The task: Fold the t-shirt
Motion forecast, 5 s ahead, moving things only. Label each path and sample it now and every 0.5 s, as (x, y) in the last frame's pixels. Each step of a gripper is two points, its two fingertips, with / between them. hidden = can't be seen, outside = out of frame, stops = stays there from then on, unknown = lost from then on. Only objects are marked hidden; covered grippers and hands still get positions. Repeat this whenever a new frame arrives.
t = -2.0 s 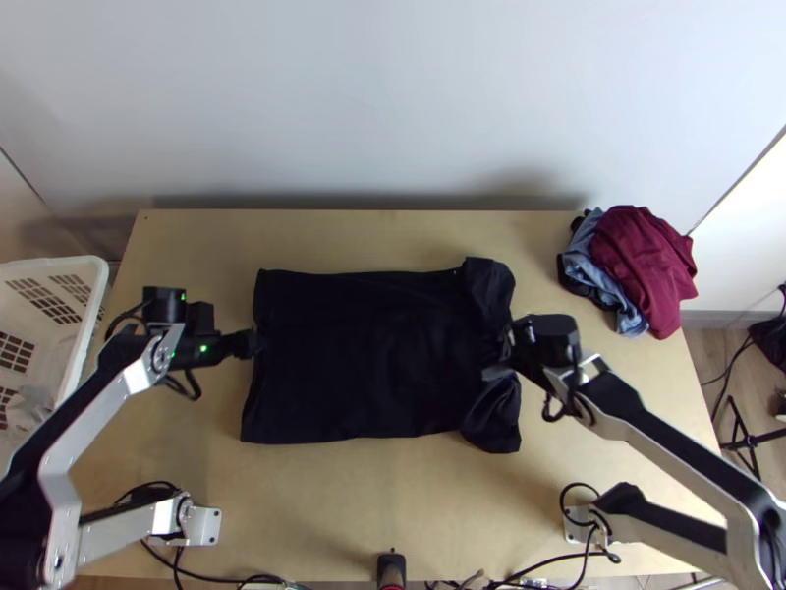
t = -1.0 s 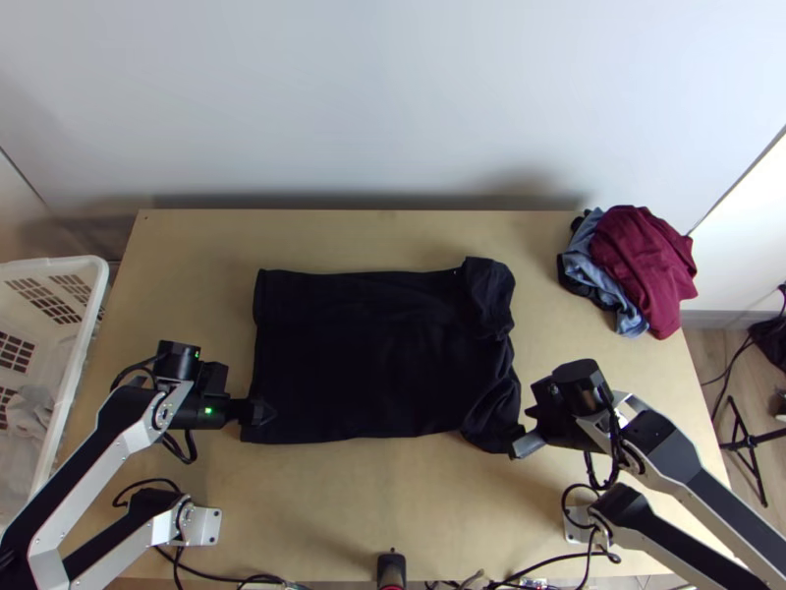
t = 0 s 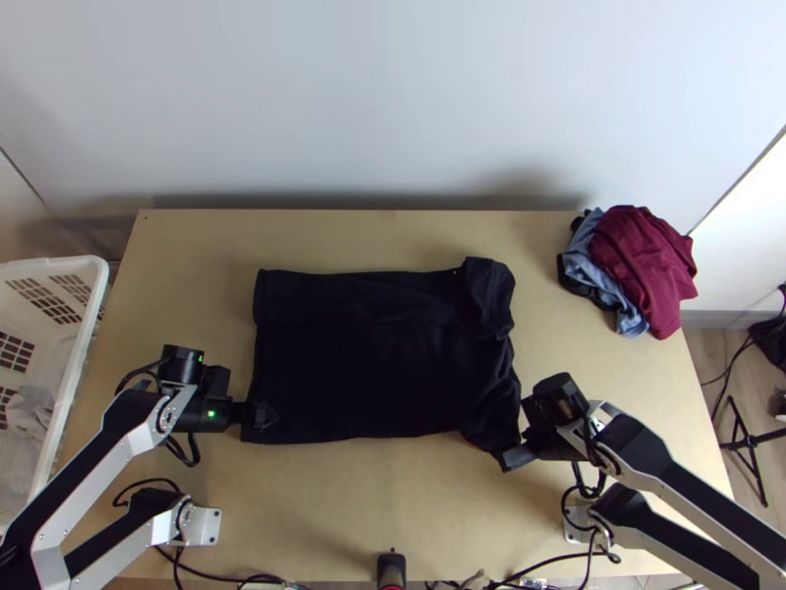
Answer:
dark navy t-shirt: (386, 354) (386, 354) (385, 351) (384, 349) (382, 343) (378, 328) (379, 321) stops
robot's left gripper: (248, 420)/(278, 420) (254, 432)/(283, 434) (271, 436)/(271, 436) (265, 420)/(265, 420) (258, 387)/(258, 387) (251, 335)/(251, 335) (247, 306)/(247, 306) (260, 303)/(260, 303) (264, 300)/(264, 300) (248, 312)/(272, 292) (237, 325)/(262, 305)
robot's right gripper: (485, 451)/(521, 435) (486, 454)/(520, 439) (492, 442)/(500, 438) (491, 416)/(491, 416) (484, 363)/(484, 363) (487, 315)/(488, 315) (496, 294)/(496, 294) (500, 288)/(501, 288) (501, 285)/(501, 285) (481, 281)/(520, 278) (479, 273)/(522, 269)

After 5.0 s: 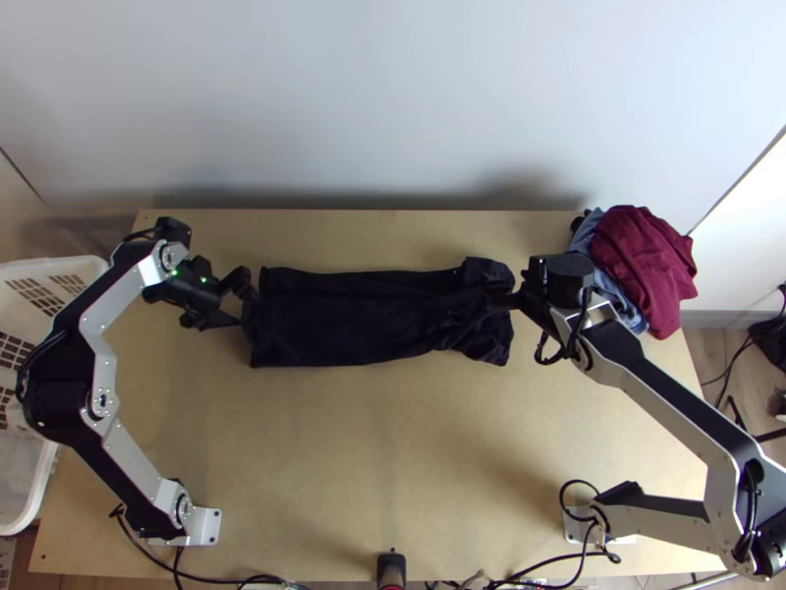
dark navy t-shirt: (381, 315) (381, 315) (381, 315) (380, 316) (380, 318) (382, 320) (393, 320) (407, 319) (420, 318) (428, 315) (439, 313)
robot's left gripper: (237, 325)/(262, 305) (227, 325)/(249, 303) (259, 328)/(280, 307) (285, 327)/(286, 326) (266, 328)/(267, 327) (283, 309)/(284, 308) (317, 299)/(318, 298) (354, 296)/(355, 296) (390, 297)/(391, 297) (423, 291)/(424, 291) (459, 297)/(461, 297)
robot's right gripper: (479, 273)/(522, 269) (474, 272)/(517, 268) (478, 276)/(522, 271) (483, 269)/(528, 265) (496, 266)/(541, 265) (503, 271)/(548, 271) (509, 278)/(554, 278) (519, 285)/(564, 286) (532, 293)/(577, 296) (547, 297)/(591, 304) (552, 302)/(595, 311)

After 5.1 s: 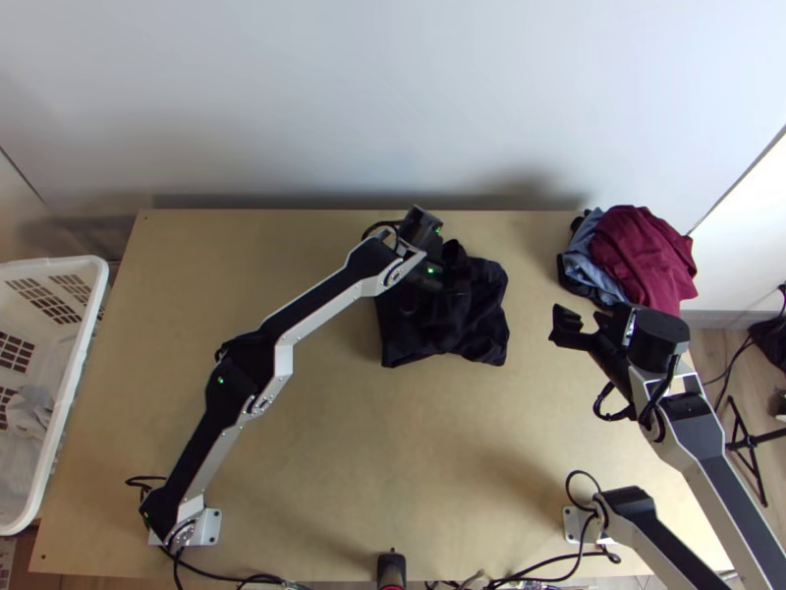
robot's left gripper: (466, 295)/(467, 295) (488, 291)/(497, 288) (487, 322)/(519, 312) (486, 307)/(517, 287) (448, 257)/(474, 232) (368, 267)/(398, 247) (333, 290)/(364, 272) (313, 305)/(342, 286) (305, 315)/(335, 297) (307, 321)/(337, 303) (308, 323)/(338, 305)
robot's right gripper: (552, 303)/(595, 311) (550, 305)/(594, 313) (550, 307)/(593, 315) (549, 310)/(590, 318) (525, 314)/(565, 317) (464, 313)/(493, 308) (437, 292)/(437, 292) (435, 310)/(435, 310) (459, 316)/(459, 316) (495, 310)/(495, 310) (493, 305)/(493, 305)

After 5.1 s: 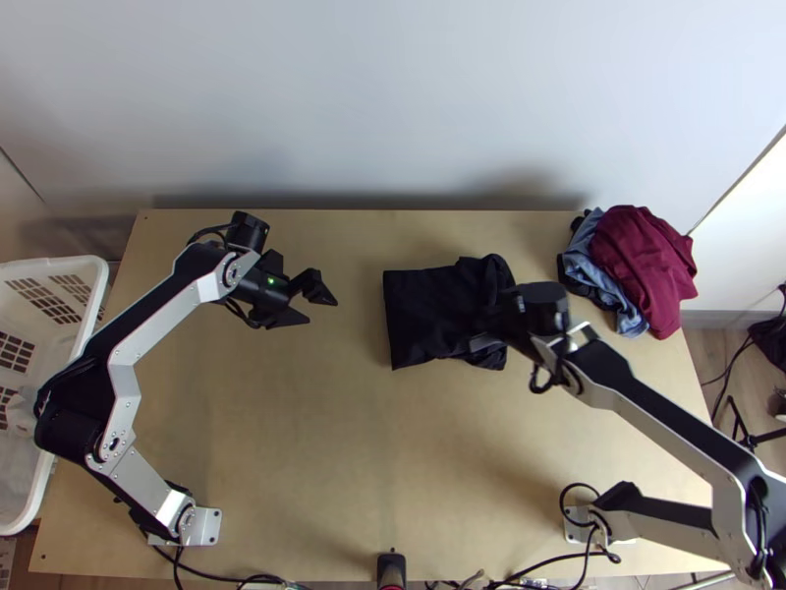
dark navy t-shirt: (452, 313) (452, 313) (452, 313) (453, 313) (453, 313) (453, 313) (453, 313) (453, 311) (451, 306) (468, 298) (526, 270)
robot's left gripper: (307, 324)/(337, 306) (296, 325)/(325, 307) (293, 325)/(323, 306) (293, 324)/(323, 306) (286, 329)/(316, 311) (270, 341)/(298, 322) (250, 342)/(277, 322) (241, 344)/(266, 324) (239, 345)/(262, 325) (230, 340)/(253, 319) (227, 337)/(249, 314)
robot's right gripper: (480, 307)/(480, 307) (459, 321)/(459, 321) (478, 332)/(478, 332) (506, 341)/(506, 341) (483, 371)/(520, 353) (477, 397)/(508, 360) (453, 392)/(470, 351) (455, 364)/(471, 326) (457, 335)/(459, 327) (465, 296)/(467, 291) (508, 243)/(511, 238)

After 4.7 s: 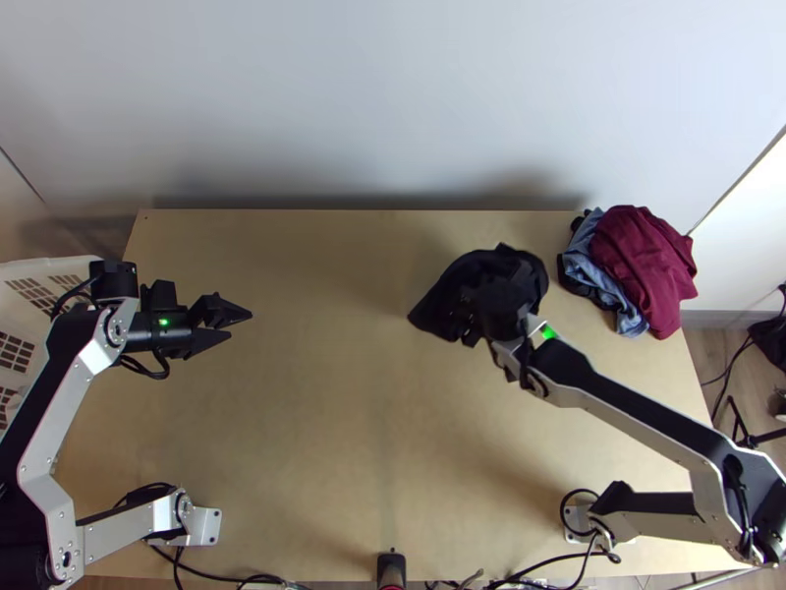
dark navy t-shirt: (480, 294) (556, 253) (632, 214) (684, 195) (709, 207) (694, 237) (666, 242) (668, 251) (668, 258) (666, 260) (664, 263)
robot's left gripper: (230, 338)/(252, 316) (226, 337)/(248, 314) (223, 343)/(245, 320) (215, 353)/(236, 329) (209, 361)/(231, 337) (207, 365)/(228, 341) (212, 376)/(234, 352) (207, 384)/(229, 359) stops
robot's right gripper: (477, 274)/(480, 269) (547, 222)/(551, 217) (641, 185)/(648, 181) (696, 166)/(703, 162) (733, 180)/(739, 177) (695, 214)/(700, 211) (635, 250)/(639, 247) (659, 269)/(663, 266) (609, 278)/(636, 257) (599, 292)/(631, 264) (594, 315)/(625, 283)

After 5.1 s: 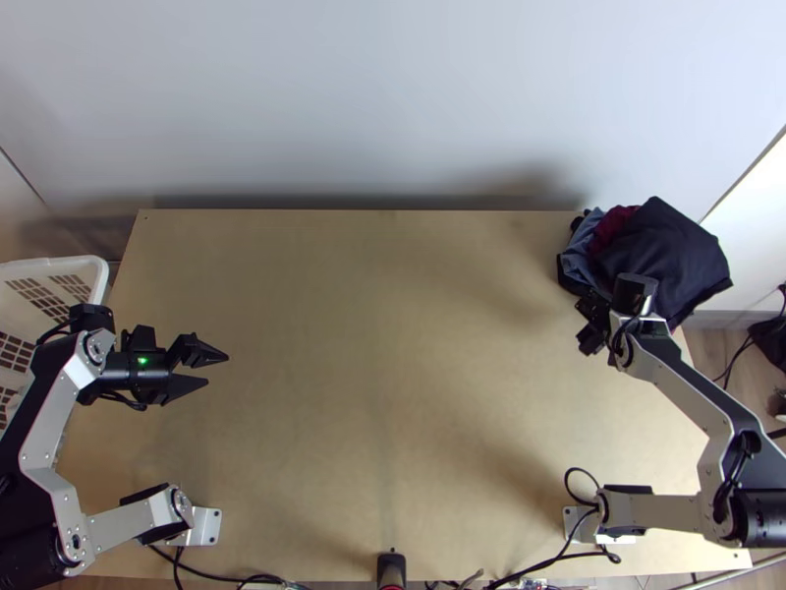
robot's left gripper: (208, 384)/(229, 359) (204, 386)/(225, 360) (188, 379)/(209, 356) (175, 366)/(197, 346) (152, 344)/(181, 335) (134, 344)/(159, 334) (134, 357)/(164, 347) (182, 366)/(213, 359) (211, 375)/(242, 373) stops
robot's right gripper: (593, 320)/(624, 287) (567, 350)/(597, 316) (536, 361)/(577, 337) (561, 330)/(611, 329) (638, 320)/(686, 339) (662, 339)/(713, 360) (623, 348)/(680, 357) (590, 357)/(640, 362) (592, 358)/(638, 367) (617, 358)/(663, 376) (619, 359)/(665, 377)

